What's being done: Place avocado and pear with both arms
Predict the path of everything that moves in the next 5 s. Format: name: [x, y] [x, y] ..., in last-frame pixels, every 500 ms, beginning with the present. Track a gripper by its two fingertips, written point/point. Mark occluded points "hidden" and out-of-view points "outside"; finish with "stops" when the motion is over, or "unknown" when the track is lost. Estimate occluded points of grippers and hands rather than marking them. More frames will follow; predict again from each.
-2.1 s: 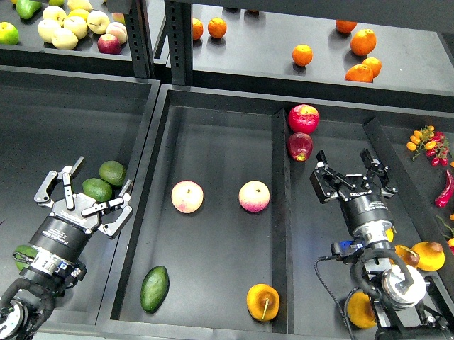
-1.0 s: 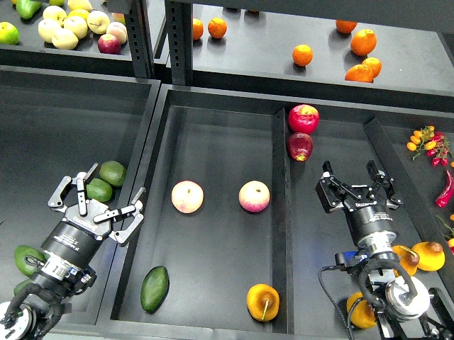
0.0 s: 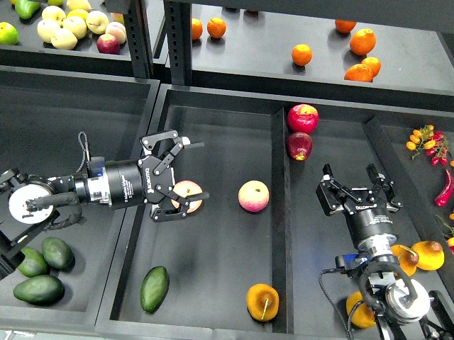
green avocado: [155, 289] [155, 289] [155, 289] [155, 289] [155, 289] [155, 289] [155, 289] [155, 289] [155, 289] [156, 290] [165, 283]
robot's left gripper: [205, 147]/[212, 195] [224, 211]/[194, 241] [203, 261]/[162, 266] [194, 279]/[154, 275] [180, 280]/[140, 280] [174, 284]/[134, 286] [169, 282]/[130, 283] [163, 279]/[125, 279] [160, 284]/[125, 286] [158, 283]/[132, 286] [160, 287]/[149, 290]
robot's right gripper: [368, 173]/[328, 172] [363, 173]/[323, 174] [349, 176]/[310, 180] [344, 179]/[305, 183] [342, 178]/[303, 183] [337, 179]/[298, 185] stops

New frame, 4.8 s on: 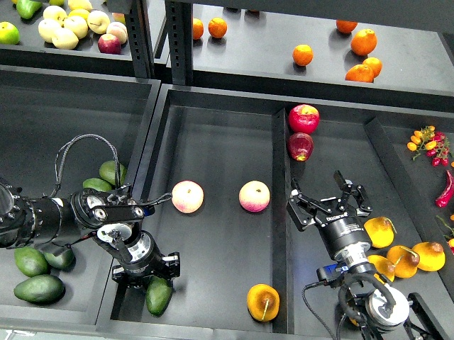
green avocado: [159, 293] [177, 264] [157, 232] [94, 221] [76, 240] [80, 242] [84, 244] [89, 239] stops
robot's left gripper: [158, 287]/[143, 290] [177, 264]/[166, 267] [125, 210]/[114, 214] [86, 223]/[73, 227] [74, 234]/[59, 239] [86, 237]/[61, 244] [95, 231]/[60, 241] [99, 154]/[70, 179] [87, 63]/[98, 107] [89, 93]/[127, 126] [71, 91]/[118, 117]
robot's right gripper: [336, 180]/[297, 186] [336, 180]/[297, 186] [336, 180]/[297, 186] [336, 180]/[297, 186] [337, 180]/[298, 186] [337, 180]/[298, 186] [336, 180]/[297, 186] [327, 183]/[289, 190] [329, 170]/[289, 177] [317, 168]/[279, 179] [294, 214]/[275, 250]

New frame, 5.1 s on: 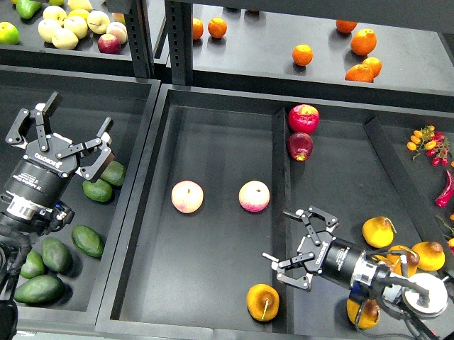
yellow-orange pear: [263, 302] [263, 302] [263, 302] [263, 302] [263, 302] [263, 302] [262, 302] [262, 302] [267, 260] [312, 242] [332, 255]
robot's left gripper: [71, 95]/[117, 120] [76, 116]/[121, 140] [85, 118]/[129, 144] [86, 119]/[130, 144] [88, 119]/[131, 145] [87, 123]/[130, 148] [87, 123]/[130, 149] [87, 125]/[130, 150] [87, 126]/[130, 151] [89, 128]/[132, 154] [93, 130]/[135, 156]
robot's right gripper: [293, 213]/[273, 250] [268, 239]/[253, 278] [293, 263]/[287, 304] [285, 268]/[279, 309] [280, 274]/[275, 315] [278, 281]/[273, 314] [271, 286]/[267, 307] [270, 288]/[267, 303] [270, 256]/[266, 270] [330, 222]/[324, 236] [344, 255]/[338, 269]

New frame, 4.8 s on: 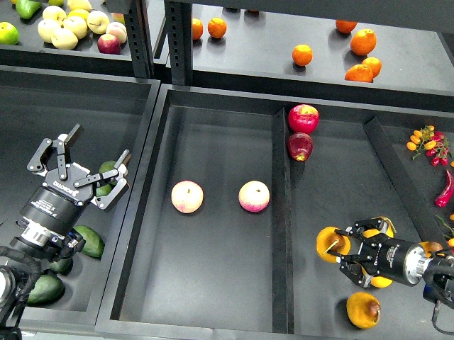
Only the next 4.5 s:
yellow-orange pear: [333, 244] [330, 279] [330, 297] stops
robot's left gripper: [92, 130]/[135, 155] [93, 131]/[135, 157] [92, 135]/[134, 160] [92, 135]/[134, 161] [95, 136]/[136, 162] [91, 153]/[132, 177] [90, 187]/[129, 210] [99, 164]/[138, 188] [131, 169]/[166, 196] [135, 165]/[170, 194]
robot's right gripper: [344, 242]/[338, 256] [339, 276]/[334, 291] [344, 281]/[337, 307] [346, 268]/[336, 304] [320, 175]/[297, 206] [304, 117]/[270, 136] [283, 152]/[249, 174] [319, 132]/[280, 146] [309, 138]/[270, 152] [329, 162]/[291, 169]

